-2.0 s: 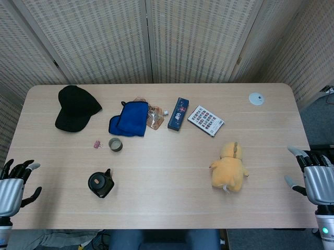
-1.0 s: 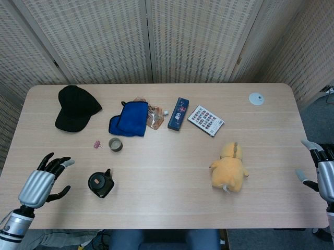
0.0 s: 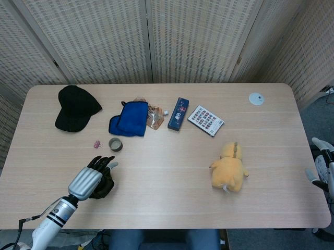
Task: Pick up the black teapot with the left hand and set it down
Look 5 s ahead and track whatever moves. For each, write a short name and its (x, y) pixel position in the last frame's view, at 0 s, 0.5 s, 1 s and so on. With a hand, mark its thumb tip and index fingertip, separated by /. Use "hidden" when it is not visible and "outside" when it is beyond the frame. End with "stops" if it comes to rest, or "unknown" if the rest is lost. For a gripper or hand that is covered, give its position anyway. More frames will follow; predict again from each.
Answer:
black teapot: (101, 184) (101, 184) (100, 182) (98, 178) (95, 169) (94, 160) (94, 160) (94, 159) (94, 155) (93, 153) (93, 153)
left robot hand: (103, 196)/(117, 164) (112, 197)/(123, 168) (105, 195)/(115, 166) (99, 192)/(108, 163) (90, 183)/(98, 153) (86, 174)/(92, 144) (88, 177)/(95, 148) (91, 176)/(98, 147) (86, 168)/(92, 139) (78, 166)/(84, 137) (82, 172)/(86, 151)

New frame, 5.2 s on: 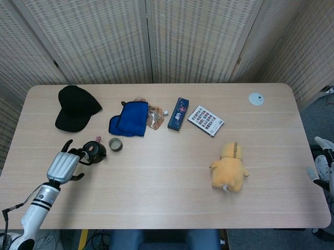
black teapot: (93, 153) (93, 153) (93, 153) (93, 153) (94, 154) (94, 155) (94, 158) (93, 161) (90, 166) (85, 166) (82, 161)
left robot hand: (83, 174)/(88, 157) (85, 174)/(88, 158) (88, 174)/(91, 159) (87, 175)/(92, 160) (87, 177)/(91, 162) (87, 180)/(91, 163) (93, 181)/(88, 167) (98, 177)/(86, 168) (98, 169)/(83, 166) (95, 161)/(80, 162) (89, 155)/(76, 158)
right robot hand: (308, 168)/(316, 137) (313, 167)/(322, 136) (315, 167)/(324, 136) (316, 168)/(325, 137) (316, 168)/(325, 138) (316, 169)/(326, 138) (319, 170)/(328, 139) (323, 171)/(331, 139) (325, 172)/(332, 139) stops

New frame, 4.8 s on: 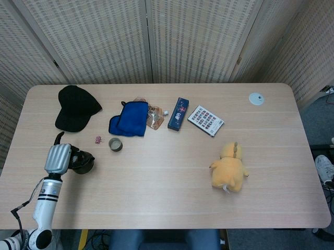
black teapot: (82, 162) (81, 160) (81, 157) (85, 155) (90, 148) (93, 143) (94, 138) (95, 137) stops
left robot hand: (91, 157)/(76, 158) (85, 151)/(75, 157) (87, 149)/(77, 155) (91, 148)/(81, 152) (97, 141)/(88, 146) (102, 137)/(92, 142) (105, 134)/(96, 139) (108, 134)/(99, 139) (111, 136)/(102, 140) stops

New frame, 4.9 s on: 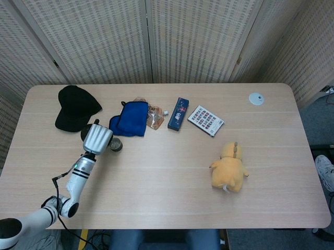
black teapot: (95, 135) (94, 135) (94, 134) (94, 134) (98, 136) (101, 138) (100, 141) (92, 152) (82, 159) (82, 164) (82, 166)
left robot hand: (111, 136)/(102, 141) (110, 137)/(101, 141) (111, 136)/(102, 141) (112, 137)/(102, 141) (113, 136)/(103, 141) (113, 134)/(102, 139) (104, 134)/(96, 140) (93, 142)/(83, 148) (87, 149)/(74, 155) (90, 156)/(76, 160) (93, 159)/(79, 162)

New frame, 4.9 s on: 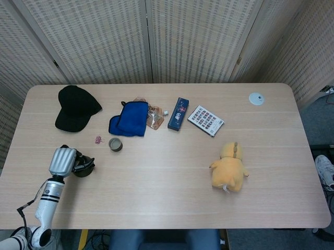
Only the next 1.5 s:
left robot hand: (93, 159)/(78, 162) (93, 159)/(80, 158) (90, 158)/(81, 154) (78, 157)/(70, 151)

